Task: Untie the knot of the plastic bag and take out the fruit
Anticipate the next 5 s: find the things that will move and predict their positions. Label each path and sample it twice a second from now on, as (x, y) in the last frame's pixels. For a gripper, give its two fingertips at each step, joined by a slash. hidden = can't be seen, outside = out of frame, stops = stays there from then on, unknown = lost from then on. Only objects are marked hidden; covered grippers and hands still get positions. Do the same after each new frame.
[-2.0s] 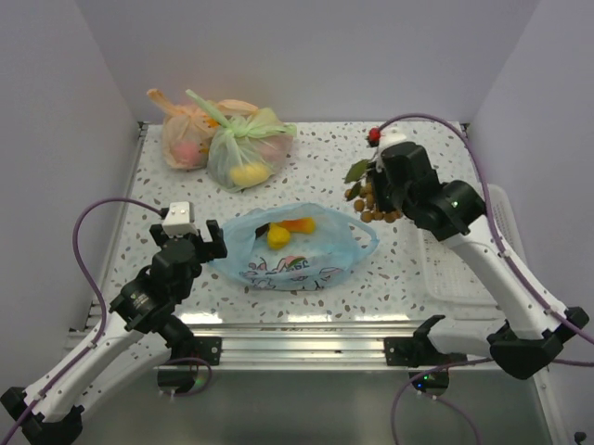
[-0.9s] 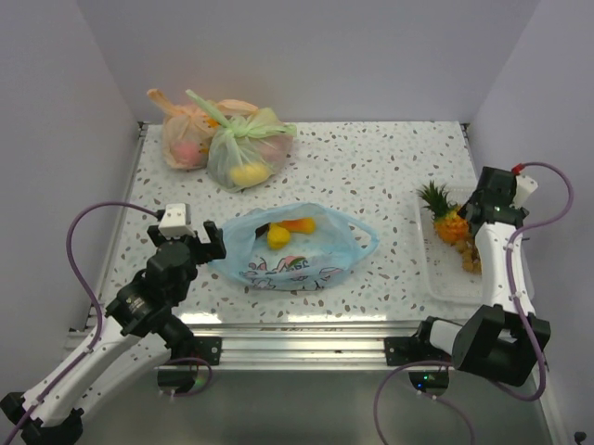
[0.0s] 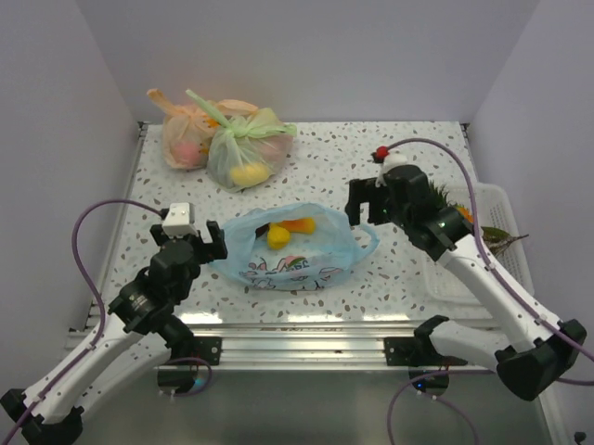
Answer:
yellow pear: (278, 236) (278, 236) (277, 237) hidden hidden hidden hidden (445, 273) hidden hidden hidden
robot's right gripper: (346, 209)/(379, 202) (272, 259)/(298, 240) (266, 243)/(296, 237) (268, 233)/(285, 231) (276, 234)/(293, 229) (326, 212)/(346, 208) (411, 212)/(432, 215) (427, 225)/(461, 238) (382, 218)/(417, 218) (304, 242)/(324, 230) (275, 289)/(292, 271)

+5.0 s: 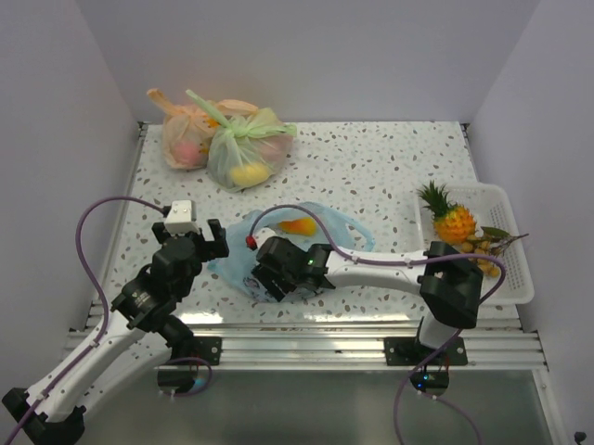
robot's right gripper: (275, 289)/(292, 271) (282, 291)/(306, 270) (297, 275)/(323, 261) (296, 282)/(321, 268) (298, 284)/(325, 270) (296, 290)/(322, 277) (286, 279)/(312, 267) (284, 272)/(308, 261) (295, 234)/(322, 223) (406, 210)/(437, 217) (438, 224)/(468, 242)

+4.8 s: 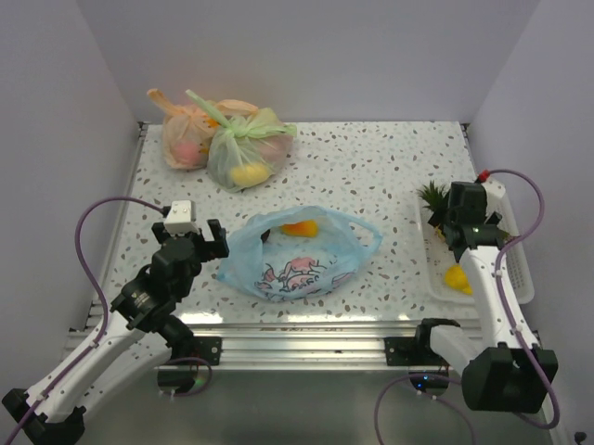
light blue printed plastic bag: (295, 254) (295, 254) (295, 254) (295, 254) (295, 247) (296, 238) (297, 231) stops
orange-yellow mango: (299, 227) (299, 227) (299, 227) (299, 227) hidden hidden (283, 219) (286, 216) (302, 218) (369, 207) hidden
robot's right gripper: (443, 220)/(469, 236) (428, 221)/(459, 238) (356, 223)/(386, 220) (293, 253)/(312, 231) (297, 249)/(311, 224) (293, 238)/(308, 211) (290, 231)/(304, 212) (292, 230)/(302, 216) (307, 230)/(320, 217) (361, 224)/(381, 215) (434, 223)/(456, 226)

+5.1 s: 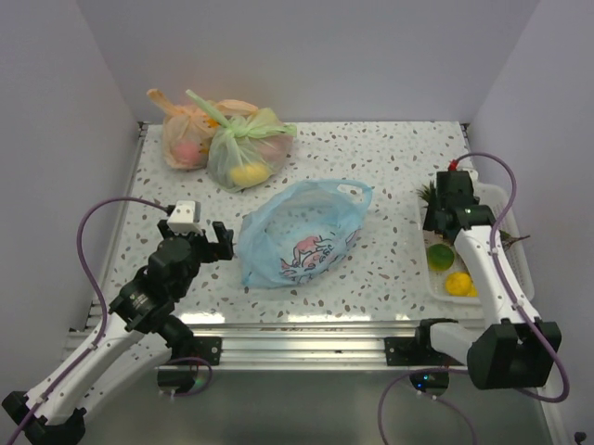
light blue printed plastic bag: (301, 234) (301, 234) (301, 234) (302, 235) (303, 239) (306, 240) (304, 249) (303, 252) (303, 252) (298, 250) (296, 249)
green lime: (440, 257) (442, 259) (444, 260) (451, 261) stops
dark purple round fruit: hidden hidden hidden hidden hidden (278, 235) (296, 253) (298, 256) (296, 251) (316, 233) hidden
robot's left gripper: (196, 228)/(231, 230) (202, 227)/(236, 230) (229, 231)/(260, 238) (242, 240)/(273, 241) (249, 247)/(260, 246) (273, 242)/(273, 242) (263, 263)/(263, 263) (265, 264)/(265, 264) (265, 264)/(265, 264) (258, 259)/(258, 259) (254, 256)/(254, 256)
robot's right gripper: (436, 225)/(458, 230) (415, 219)/(450, 227) (334, 218)/(363, 213) (294, 253)/(320, 247) (297, 260)/(324, 256) (297, 259)/(323, 256) (290, 251)/(316, 245) (284, 257)/(308, 248) (288, 254)/(300, 250) (303, 242)/(319, 236) (419, 195)/(441, 201)

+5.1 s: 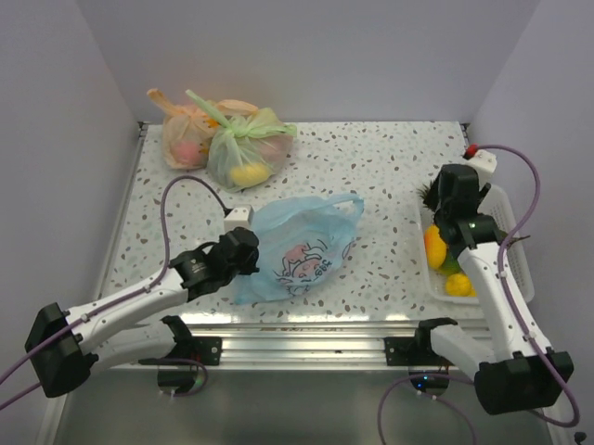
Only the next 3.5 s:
robot's left gripper: (254, 256)/(254, 256) (251, 262)/(251, 262) (249, 264)/(251, 264) (234, 261)/(253, 262) (196, 242)/(228, 240) (140, 244)/(169, 238) (137, 249)/(165, 242) (152, 250)/(181, 243)
robot's right gripper: (438, 193)/(459, 202) (472, 194)/(491, 206) (473, 179)/(503, 200) (465, 168)/(501, 188) (447, 201)/(488, 210) (469, 251)/(514, 256) (464, 256)/(509, 261) (464, 256)/(509, 261)

